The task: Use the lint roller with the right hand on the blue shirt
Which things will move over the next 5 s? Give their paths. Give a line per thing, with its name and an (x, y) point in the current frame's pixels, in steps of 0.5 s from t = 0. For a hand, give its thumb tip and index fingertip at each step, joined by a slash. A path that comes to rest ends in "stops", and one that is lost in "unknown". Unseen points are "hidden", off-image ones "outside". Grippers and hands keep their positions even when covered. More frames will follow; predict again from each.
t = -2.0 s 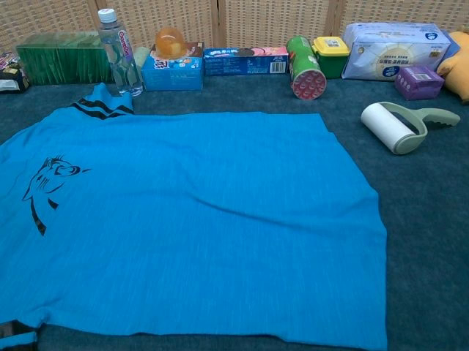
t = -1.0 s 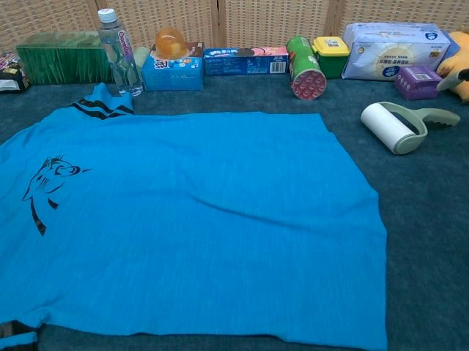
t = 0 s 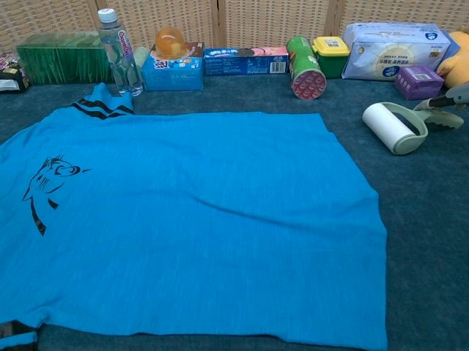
green lint roller with white roll: (405, 127) (414, 128) (416, 129) (417, 129) (415, 126) (412, 122) (411, 121) (409, 119) (401, 119) (395, 119) (395, 117)
right robot hand: (468, 131)/(414, 110) (468, 140)/(424, 115) (468, 148)/(434, 119) (463, 151)/(445, 125) (457, 132)/(446, 129) (451, 118)/(441, 126) (448, 121)/(436, 123) (446, 133)/(436, 118) (435, 135)/(436, 117) (427, 126)/(435, 113) (428, 116)/(429, 110)

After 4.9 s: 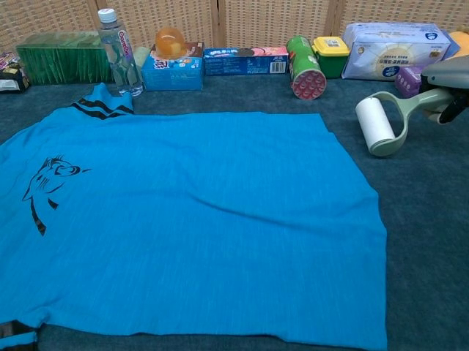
green lint roller with white roll: (394, 118) (396, 112) (403, 88) (388, 98) (373, 116) (366, 138) (356, 138) (340, 149) (312, 153) (275, 158) (234, 166)
right robot hand: (428, 117)/(429, 111) (429, 113)/(429, 107) (441, 88)/(443, 79) (426, 89)/(427, 80) (409, 104)/(411, 94) (403, 124)/(404, 114) (394, 122)/(394, 111) (375, 134)/(377, 124) (347, 140)/(349, 129) (310, 144)/(310, 134) (276, 155)/(273, 143)

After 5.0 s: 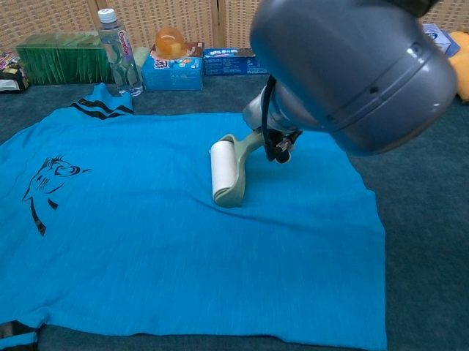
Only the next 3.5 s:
green lint roller with white roll: (234, 166) (215, 172) (278, 164) (336, 154) (379, 139) (385, 120) (405, 118) (429, 133)
right robot hand: (276, 155)/(273, 143) (259, 164)/(254, 152) (321, 149)/(316, 139) (377, 134)/(371, 124) (416, 114)/(410, 105) (424, 101)/(420, 92) (445, 102)/(427, 91) (468, 113)/(429, 100)

